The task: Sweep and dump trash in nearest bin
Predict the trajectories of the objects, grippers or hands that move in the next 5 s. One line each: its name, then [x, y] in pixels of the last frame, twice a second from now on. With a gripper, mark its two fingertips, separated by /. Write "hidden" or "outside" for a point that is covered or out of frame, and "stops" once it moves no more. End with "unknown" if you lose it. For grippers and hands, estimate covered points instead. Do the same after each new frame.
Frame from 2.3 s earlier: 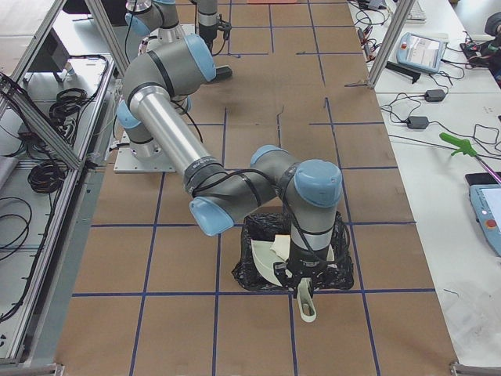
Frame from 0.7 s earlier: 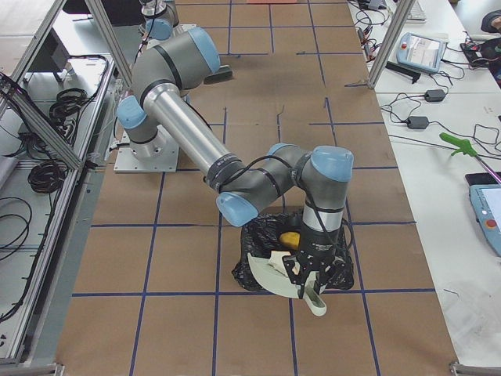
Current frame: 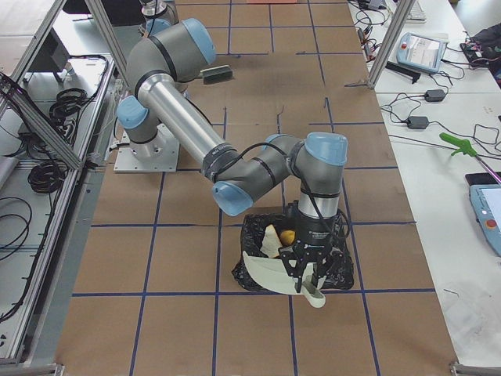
pale green dustpan: [285, 277] [280, 269] [275, 252] [273, 217] [282, 184] [297, 151] [313, 119] [316, 96] [314, 77] [311, 67] [308, 61]
robot's right gripper: [298, 294]/[312, 293] [296, 289]/[309, 289] [286, 270]/[300, 269] [271, 229]/[284, 229] [269, 195]/[281, 195] [283, 156]/[293, 157] [290, 123]/[298, 125] [289, 94]/[296, 97] [286, 77]/[291, 81] [283, 65]/[286, 69] [282, 58]/[284, 62]

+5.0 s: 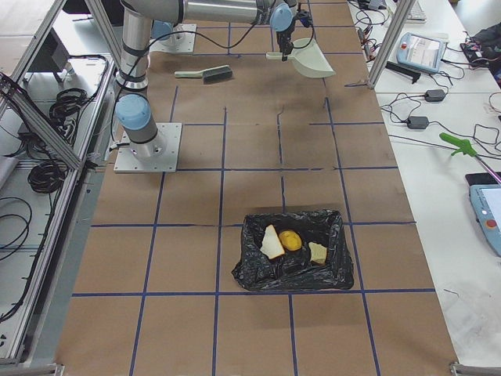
pale green dustpan: [308, 60] [306, 67] [305, 74] stops
robot's right gripper: [282, 57]/[284, 61] [281, 65]/[282, 69] [280, 70]/[281, 74] [282, 70]/[282, 74] [281, 71]/[282, 75] [282, 66]/[283, 74] [280, 55]/[282, 66] [275, 52]/[278, 64] [269, 58]/[272, 72] [263, 56]/[265, 71] [259, 57]/[260, 72]

